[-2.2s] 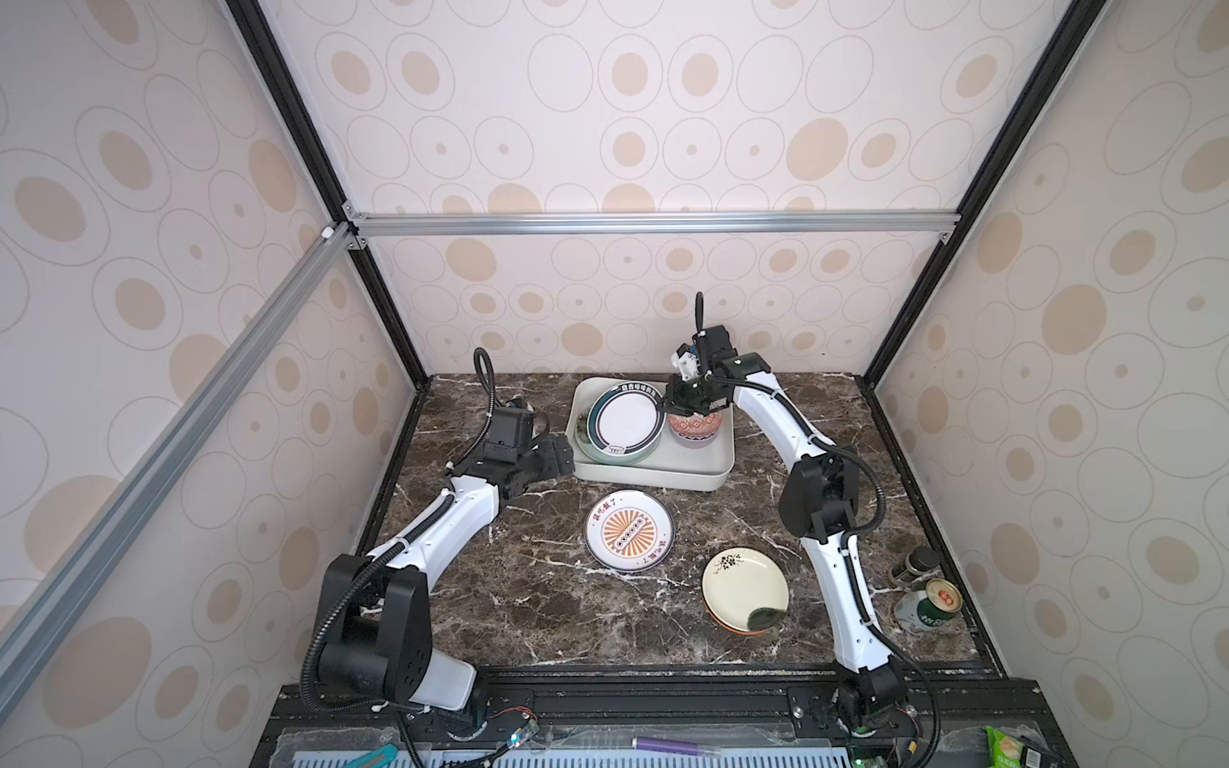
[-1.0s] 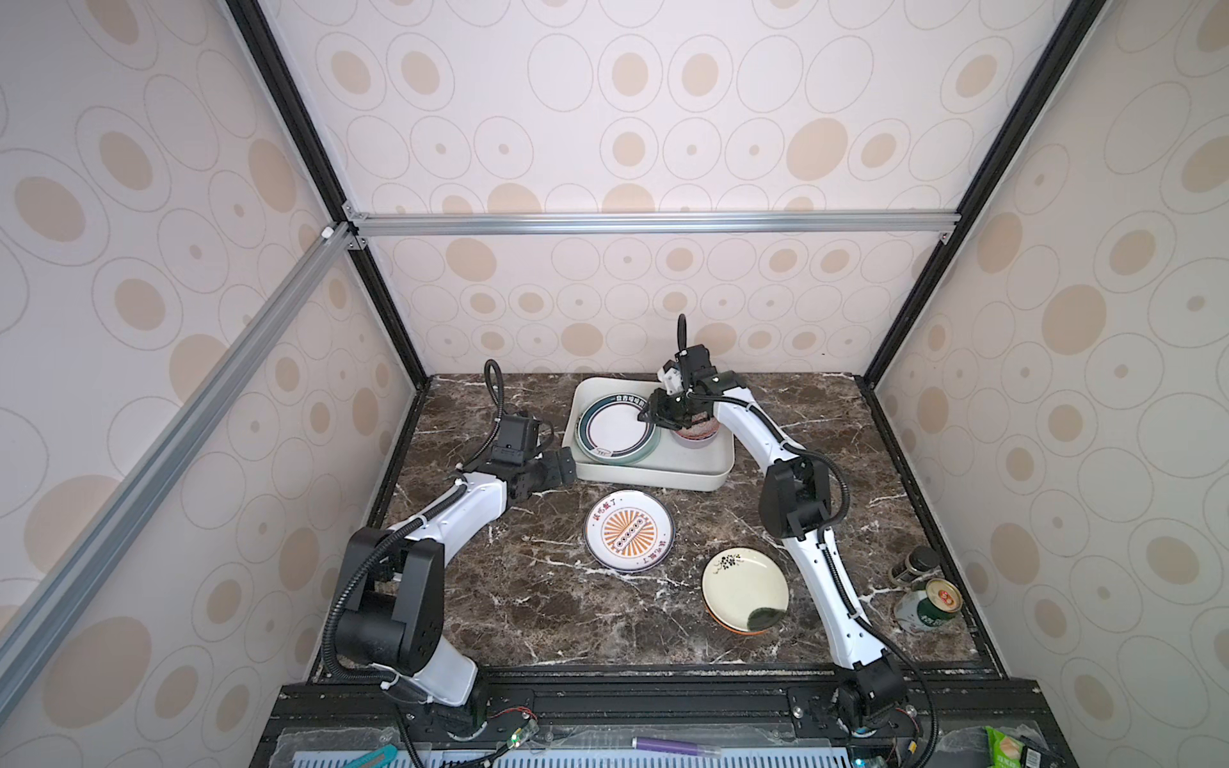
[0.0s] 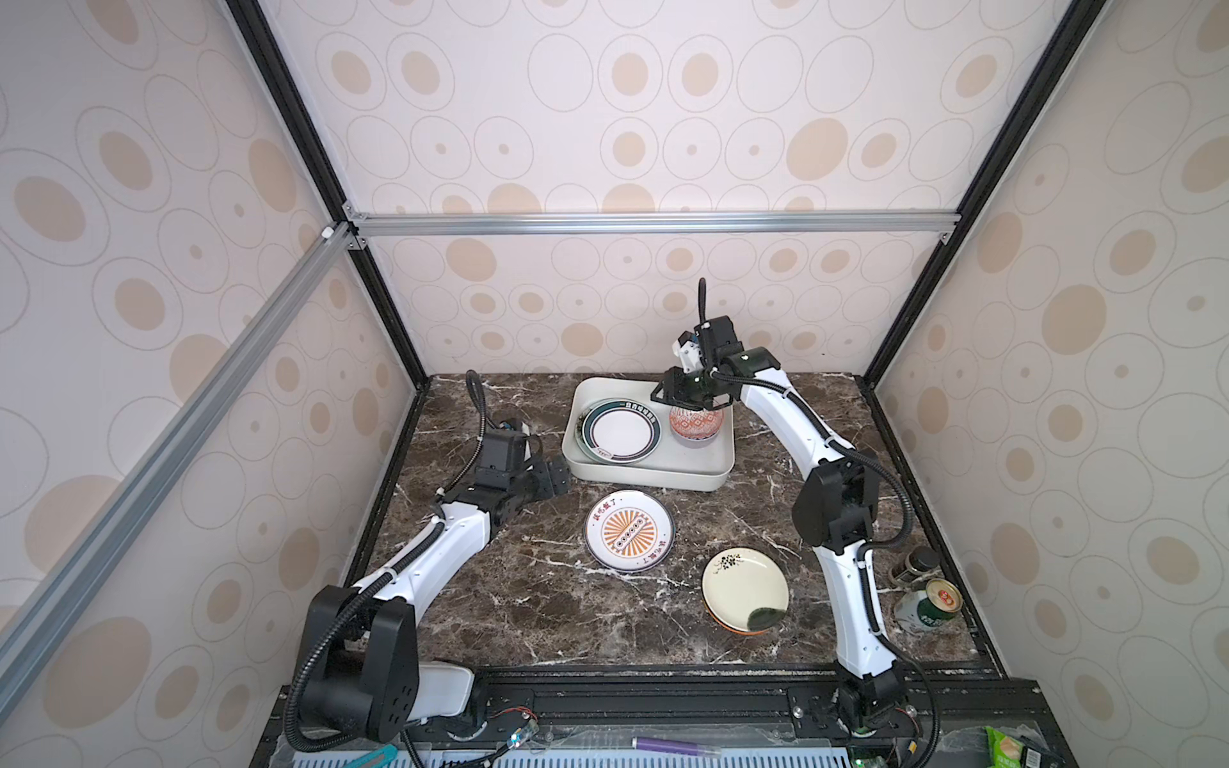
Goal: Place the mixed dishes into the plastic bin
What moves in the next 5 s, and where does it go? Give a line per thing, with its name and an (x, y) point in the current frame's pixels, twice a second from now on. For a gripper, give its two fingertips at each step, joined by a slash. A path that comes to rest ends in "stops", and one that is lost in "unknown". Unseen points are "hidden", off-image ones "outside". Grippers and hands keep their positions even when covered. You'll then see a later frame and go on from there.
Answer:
robot's left gripper: (524, 480)/(568, 470) (528, 486)/(570, 476) (534, 498)/(574, 488) (544, 500)/(582, 492) (565, 524)/(589, 521) (576, 537)/(588, 536) (580, 536)/(593, 534) (578, 534)/(592, 533) (592, 533)/(601, 532) stops
robot's right gripper: (652, 394)/(667, 397) (728, 418)/(732, 419) (723, 420)/(725, 420) (719, 425)/(729, 427) (682, 503)/(693, 505) (674, 513)/(685, 516) (674, 517)/(685, 520) (673, 517)/(684, 519) (671, 515)/(681, 518) (674, 515)/(676, 516) (671, 524)/(672, 525)

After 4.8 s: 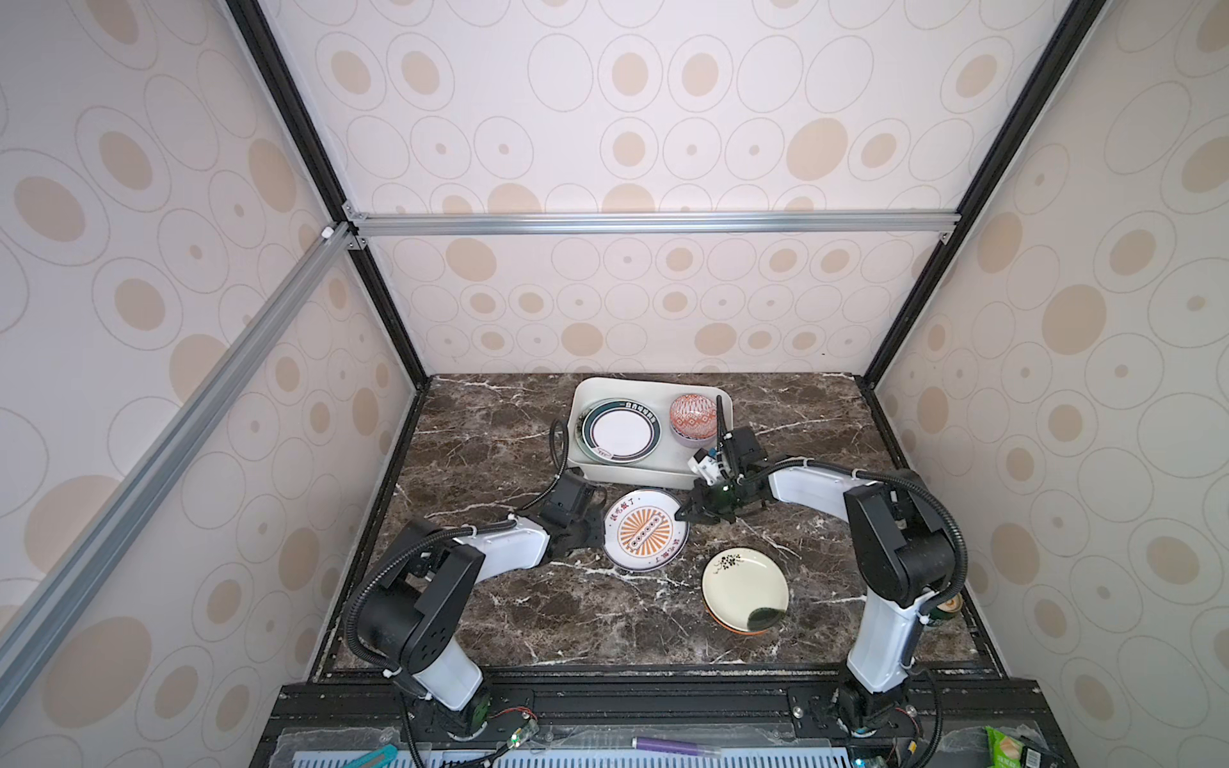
white plate with orange sunburst: (645, 530) (636, 526) (620, 441) (615, 426) (621, 420) (622, 423) stops
robot's left gripper: (590, 529)/(603, 528) (560, 519)/(606, 519) (524, 482)/(573, 476) (525, 481)/(573, 475) (527, 481)/(574, 475) (530, 481)/(576, 476) (534, 480)/(579, 475) (534, 482)/(580, 477) (536, 483)/(581, 477) (579, 506)/(624, 507) (638, 559)/(677, 571)
robot's right gripper: (675, 517)/(676, 518) (668, 512)/(669, 513) (651, 419)/(652, 419) (644, 420)/(645, 420) (649, 410)/(649, 410) (651, 411)/(656, 413) (642, 415)/(658, 421) (640, 411)/(659, 416) (642, 403)/(662, 407) (716, 496)/(738, 498) (761, 564)/(786, 568)

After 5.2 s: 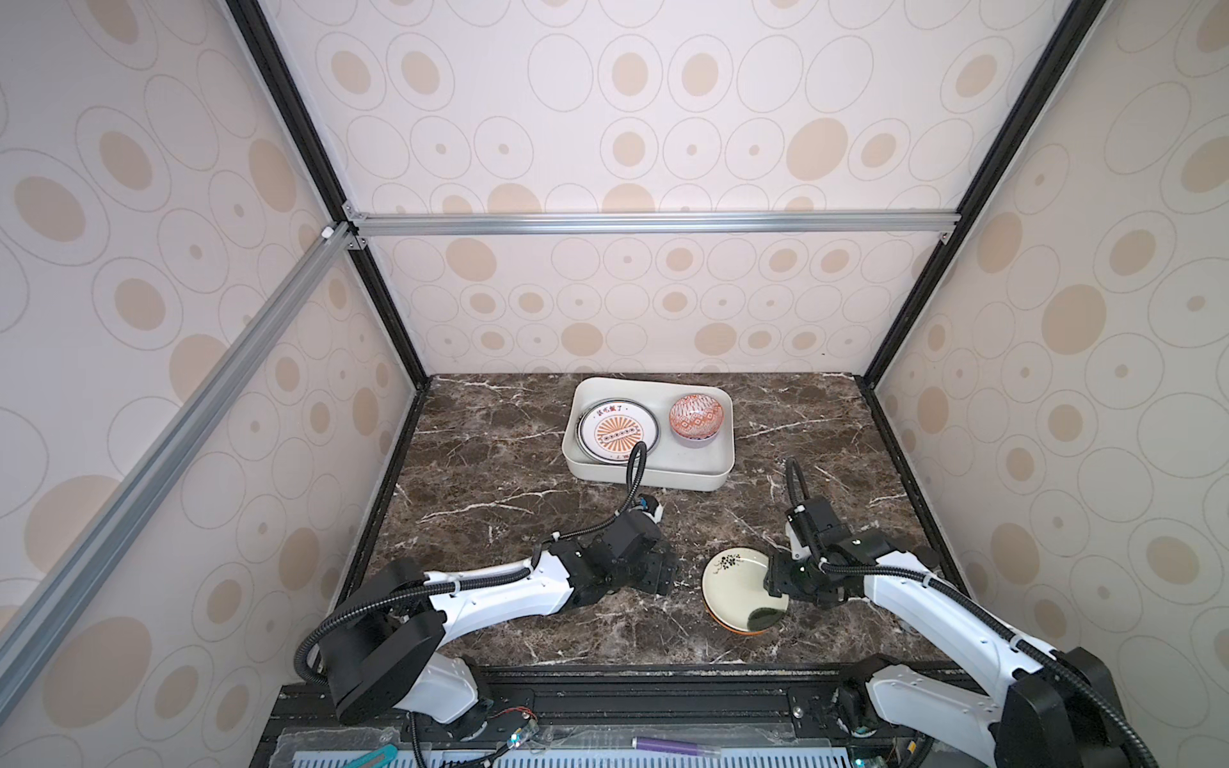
cream plate with dark patch: (745, 589) (711, 586) (659, 571) (649, 566) (650, 564) (652, 566) (655, 574) (657, 574) (657, 573) (655, 561) (644, 520)
pale yellow floral plate: (745, 593) (710, 588) (659, 573) stops
orange plate: (743, 597) (710, 592) (659, 577) stops
robot's left gripper: (640, 555)/(679, 567) (611, 569)/(652, 579) (589, 583)/(627, 589) (574, 586)/(604, 586) (602, 565)/(619, 566) (611, 567)/(614, 567) (617, 564)/(619, 564) (618, 563)/(619, 563) (619, 562)/(620, 562) (611, 559)/(616, 560) (563, 530)/(610, 528)
robot's right gripper: (764, 582)/(793, 588) (732, 590)/(754, 597) (664, 558)/(682, 561) (663, 548)/(699, 548) (691, 559)/(710, 558) (691, 557)/(707, 557) (694, 551)/(711, 551) (691, 566)/(702, 567) (688, 569)/(692, 570) (690, 551)/(691, 551) (683, 518)/(684, 518)

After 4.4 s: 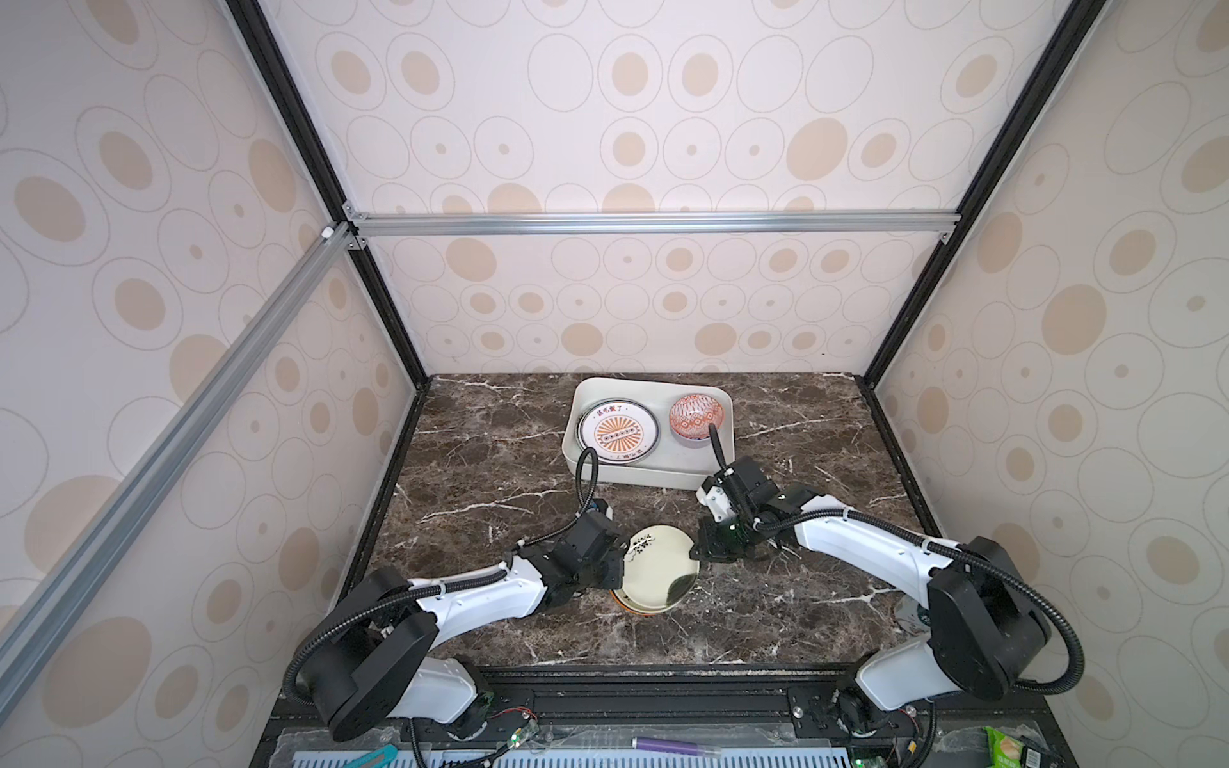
cream plate with dark patch: (657, 566) (645, 525) (632, 477) (618, 426) stops
pale yellow floral plate: (651, 572) (651, 572) (651, 572) (651, 572) (651, 572) (651, 572) (651, 572) (651, 572) (651, 572) (653, 570) (643, 542)
robot's left gripper: (614, 562)/(616, 562) (569, 534)/(615, 533) (534, 517)/(581, 509) (527, 509)/(572, 500) (531, 510)/(575, 501) (532, 504)/(576, 495) (556, 540)/(585, 536) (598, 586)/(616, 587) (604, 590)/(613, 591) (614, 581)/(621, 582) (581, 557)/(627, 559)
robot's right gripper: (689, 554)/(690, 554) (686, 526)/(687, 526) (659, 459)/(661, 459) (648, 418)/(649, 419) (642, 421)/(647, 423) (642, 418)/(653, 422) (664, 486)/(677, 488) (683, 567)/(697, 568) (681, 567)/(693, 568) (685, 560)/(686, 560) (683, 547)/(684, 547)

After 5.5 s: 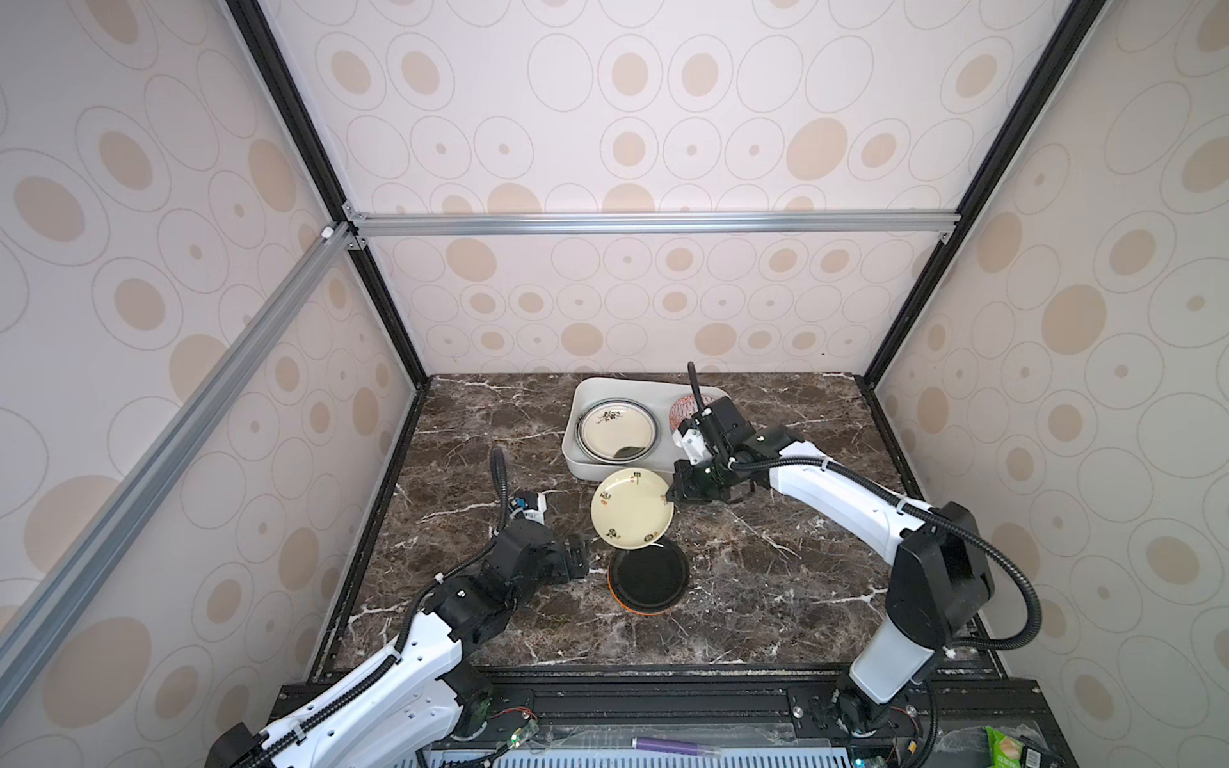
pale yellow floral plate: (632, 507) (619, 435) stops
robot's left gripper: (539, 544)/(587, 539) (532, 504)/(579, 496) (536, 486)/(581, 479) (537, 486)/(581, 478) (538, 496)/(582, 489) (551, 547)/(589, 541) (599, 585)/(615, 585) (613, 583)/(621, 583) (623, 575)/(630, 575) stops
robot's right gripper: (666, 496)/(667, 496) (653, 426)/(653, 427) (646, 417)/(647, 417) (641, 422)/(647, 425) (651, 415)/(663, 420) (671, 501)/(684, 505) (688, 560)/(700, 563) (685, 556)/(697, 558) (688, 562)/(692, 563) stops

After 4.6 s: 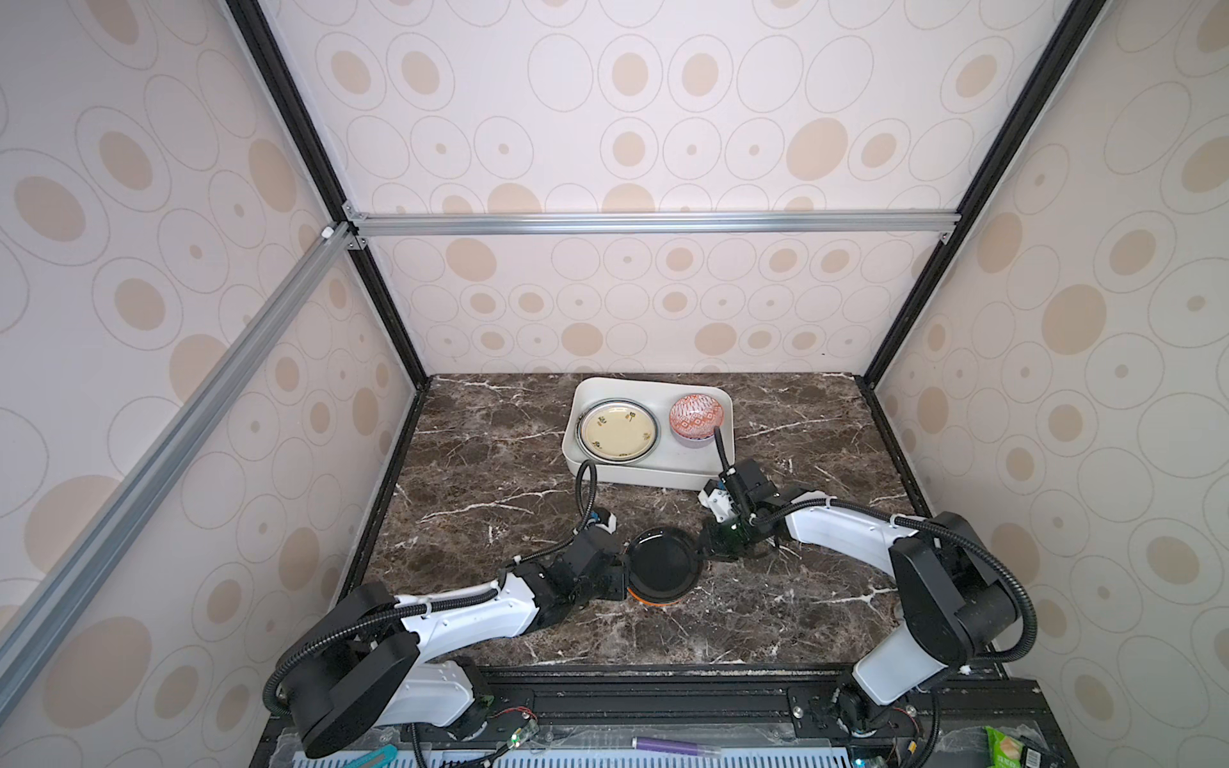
black plate: (663, 563) (668, 564) (667, 561) (667, 557) (655, 523) (634, 472) (622, 430) stops
robot's left gripper: (622, 570)/(627, 570) (622, 570)/(627, 570) (621, 571)/(626, 572) (620, 571)/(625, 571) (595, 549)/(614, 549) (547, 523)/(594, 518) (531, 497)/(578, 489) (533, 499)/(577, 490) (536, 498)/(580, 490) (571, 538)/(605, 535) (603, 584)/(631, 587)
robot's right gripper: (692, 554)/(694, 554) (696, 556)/(701, 557) (699, 557)/(704, 558) (700, 551)/(701, 551) (700, 526)/(700, 526) (670, 462)/(670, 462) (653, 408)/(653, 408) (646, 421)/(649, 422) (647, 418)/(657, 422) (686, 485)/(698, 488) (706, 563)/(717, 565)

